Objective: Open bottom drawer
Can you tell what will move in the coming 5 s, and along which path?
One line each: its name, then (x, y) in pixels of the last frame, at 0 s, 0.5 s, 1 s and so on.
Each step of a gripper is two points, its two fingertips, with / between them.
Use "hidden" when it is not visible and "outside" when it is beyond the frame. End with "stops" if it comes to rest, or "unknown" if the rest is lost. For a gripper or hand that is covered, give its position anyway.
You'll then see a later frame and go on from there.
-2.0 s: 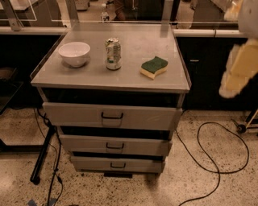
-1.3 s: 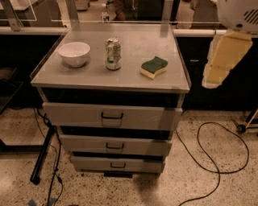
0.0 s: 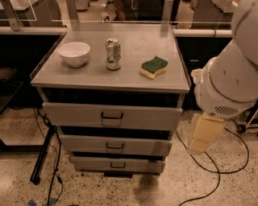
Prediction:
white robot gripper with yellow fingers: (192, 74)/(193, 152) (181, 105)/(181, 183) (169, 129)/(171, 201) (164, 139)/(166, 204) (157, 156)/(158, 204) (147, 174)/(147, 204) (145, 179)/(142, 204) (139, 178)/(133, 204) (137, 173)/(128, 204) (135, 174)/(126, 204) (131, 167)/(121, 204)

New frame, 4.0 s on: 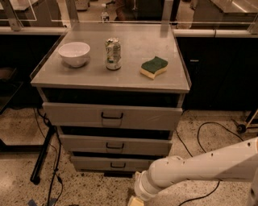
white robot gripper with yellow fingers: (137, 173)/(128, 204) (135, 174)/(126, 204) (131, 167)/(121, 204) (133, 166)/(123, 204) (137, 165)/(126, 202) (141, 164)/(130, 200) (145, 168)/(133, 200) (148, 170)/(135, 200) (147, 166)/(133, 196) (146, 162)/(132, 191) (145, 160)/(132, 188)

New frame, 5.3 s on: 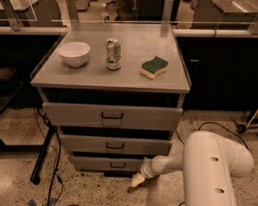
gray drawer with black handle: (118, 163) (118, 163) (118, 163) (117, 164) (117, 165) (117, 171) (117, 173) (117, 173) (117, 173) (116, 174) (116, 176)
white robot gripper with yellow fingers: (145, 159)/(131, 186) (144, 158)/(130, 185) (143, 159)/(130, 186) (143, 160)/(131, 189) (144, 161)/(132, 192) (151, 172)/(139, 202) (153, 174)/(140, 204) (150, 172)/(137, 203) (146, 173)/(134, 203) (150, 176)/(138, 204) (155, 183)/(144, 204)

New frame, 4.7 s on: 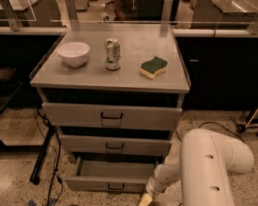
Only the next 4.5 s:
gray drawer with black handle: (116, 174) (116, 177) (116, 178) (116, 178) (116, 178) (116, 178) (116, 178) (116, 178) (115, 181) (115, 184)
white robot gripper with yellow fingers: (151, 177)/(140, 204) (158, 185)/(147, 204) (156, 186)/(146, 204) (152, 181)/(141, 204) (152, 178)/(141, 204) (150, 179)/(140, 204) (150, 181)/(140, 204) (150, 183)/(141, 204) (155, 190)/(146, 204) (159, 196)/(151, 204)

